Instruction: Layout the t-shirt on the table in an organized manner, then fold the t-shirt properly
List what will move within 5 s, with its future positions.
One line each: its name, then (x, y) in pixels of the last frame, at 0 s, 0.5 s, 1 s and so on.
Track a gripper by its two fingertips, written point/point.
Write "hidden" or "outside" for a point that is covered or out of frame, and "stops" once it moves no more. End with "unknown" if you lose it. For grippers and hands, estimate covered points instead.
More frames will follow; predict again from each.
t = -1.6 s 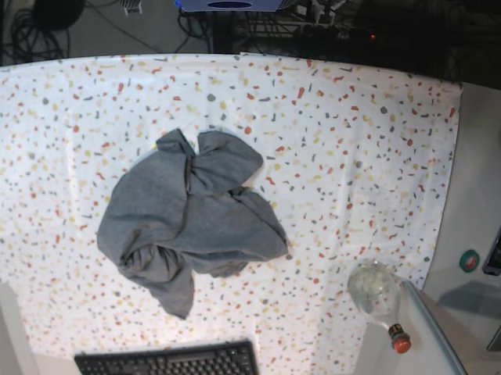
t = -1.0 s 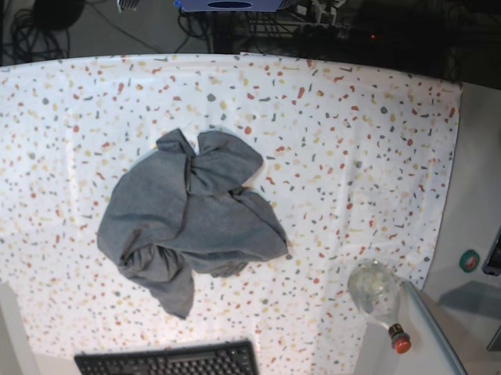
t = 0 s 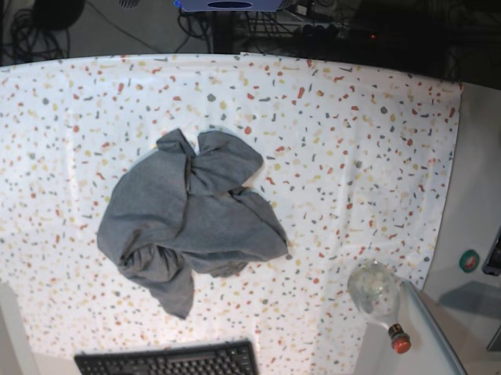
grey t-shirt: (189, 219) (189, 219) (189, 219) (190, 219) (191, 219) (191, 219) (190, 219) (148, 205) (142, 203) (137, 200) (137, 200)
robot's left gripper: outside outside (362, 4)/(362, 4) (383, 99)/(361, 98) (428, 124)/(405, 125) (425, 146)/(401, 147) (359, 174)/(335, 171) (299, 176)/(299, 176) (306, 162)/(286, 156) (292, 146)/(263, 135) (290, 144)/(261, 133)
robot's right gripper: outside outside (15, 65)/(15, 65) (128, 208)/(106, 210) (180, 236)/(152, 236) (184, 232)/(159, 232) (132, 212)/(130, 212) (17, 184)/(15, 183) (26, 178)/(23, 177) (39, 175)/(9, 150) (62, 165)/(35, 142)

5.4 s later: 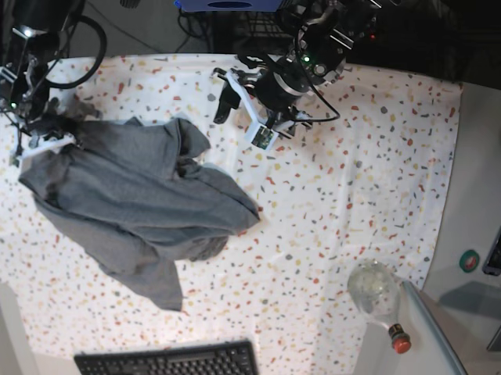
grey t-shirt: (137, 200) (124, 190) (121, 190) (121, 190) (121, 190) (120, 190) (141, 188) (199, 180) (216, 194) (204, 238) (210, 250)
robot's left gripper: (248, 135)/(219, 121) (289, 121)/(263, 105) (341, 140)/(312, 130) (319, 149)/(290, 138) (255, 156)/(226, 139) (276, 208)/(240, 187) (222, 190)/(196, 168) (307, 160)/(305, 158) (319, 216)/(317, 215) (269, 335)/(267, 335) (265, 341)/(217, 325)
robot's right gripper: (64, 151)/(54, 144) (34, 151)/(33, 150) (115, 155)/(80, 156) (155, 152)/(117, 157) (135, 131)/(134, 131) (134, 131)/(133, 131) (134, 132)/(133, 132) (128, 149)/(127, 149) (126, 157)/(124, 157) (66, 332)/(64, 332) (71, 332)/(27, 330)

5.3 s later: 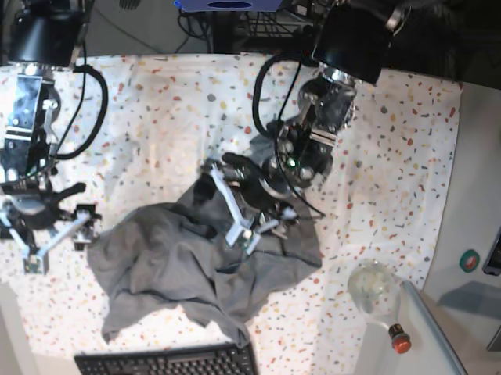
grey t-shirt: (217, 252) (228, 241) (244, 223) (246, 214) (246, 211) (253, 218) (254, 217) (253, 213) (233, 198) (207, 230) (176, 308)
robot's left gripper: (251, 237)/(204, 216) (294, 170)/(293, 169) (327, 147)/(326, 146) (344, 140)/(343, 139) (367, 166)/(366, 166) (367, 168)/(366, 168) (368, 152)/(367, 152) (368, 152)/(367, 152) (351, 147)/(350, 146) (330, 226)/(329, 225) outside
robot's right gripper: (77, 258)/(35, 254) (76, 219)/(37, 208) (120, 233)/(89, 217) (121, 200)/(119, 200) (109, 293)/(108, 293) (121, 286)/(101, 274) (187, 222)/(164, 210) (208, 211)/(207, 210) (127, 171)/(126, 171) (104, 257)/(103, 257) outside

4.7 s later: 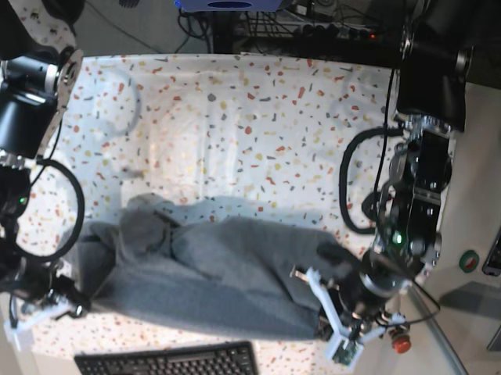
grey t-shirt: (201, 274) (159, 330) (182, 245) (200, 241) (204, 234) (205, 234) (206, 234) (206, 234) (204, 228) (207, 234) (215, 233)
robot's left gripper: (327, 326)/(325, 326) outside (330, 238)/(329, 238) (331, 190)/(331, 190) (345, 174)/(345, 174) (346, 180)/(346, 179) (342, 195)/(341, 195) (342, 184)/(342, 183) (361, 193)/(360, 192) (353, 242)/(352, 242) (364, 222)/(364, 222)
robot's right gripper: (83, 313)/(83, 313) (62, 348)/(61, 348) (101, 289)/(101, 288) (126, 249)/(109, 241) (179, 171)/(160, 162) (115, 222)/(99, 206) (106, 235)/(89, 218) (89, 194)/(75, 176) (74, 188)/(73, 188) (54, 278)/(53, 277) (133, 247)/(104, 222)

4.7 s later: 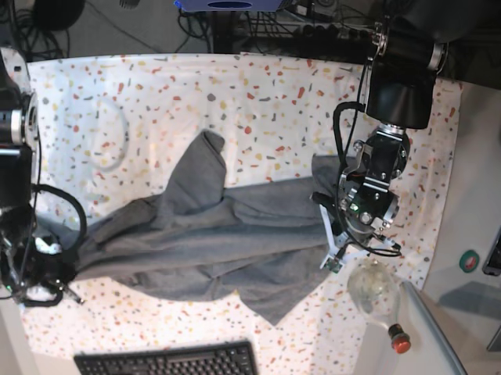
grey t-shirt: (208, 236) (220, 231) (229, 227) (228, 225) (226, 218) (225, 212) (226, 211) (226, 210) (226, 210) (226, 209) (224, 207)
robot's left gripper: (349, 238)/(348, 238) (374, 201)/(374, 200) (371, 197)/(371, 196) (367, 202)/(367, 202) (358, 185)/(354, 183) (376, 141)/(337, 119) (334, 138)/(303, 113) (344, 147)/(314, 122) (365, 145)/(335, 121) (344, 141)/(326, 126) (381, 135)/(379, 134)
robot's right gripper: (65, 279)/(56, 270) (165, 203)/(133, 185) (227, 165)/(194, 155) (215, 184)/(189, 178) (168, 153)/(166, 152) (156, 147)/(155, 146) (154, 148)/(152, 148) (154, 148)/(152, 148) (154, 148)/(153, 148) (154, 148)/(153, 147) (123, 148)/(122, 148)

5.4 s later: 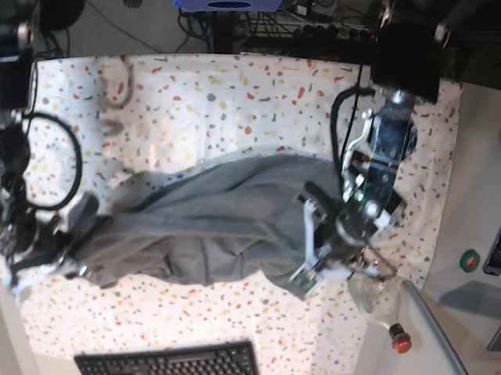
grey t-shirt: (221, 224) (135, 324) (134, 274) (159, 224) (162, 218) (167, 215) (169, 212) (168, 210) (170, 208) stops
robot's left gripper: (324, 263)/(323, 262) outside (319, 213)/(319, 212) (322, 143)/(321, 142) (332, 142)/(331, 141) (352, 150)/(351, 149) (351, 148)/(350, 147) (348, 148)/(347, 147) (358, 140)/(350, 134) (386, 134)/(347, 129) (356, 109)/(324, 107)
robot's right gripper: (65, 259)/(64, 259) outside (30, 184)/(29, 183) (55, 143)/(53, 142) (1, 159)/outside (16, 136)/(16, 136) (43, 136)/(43, 136) (33, 114)/(33, 114) (20, 134)/(20, 134) stops

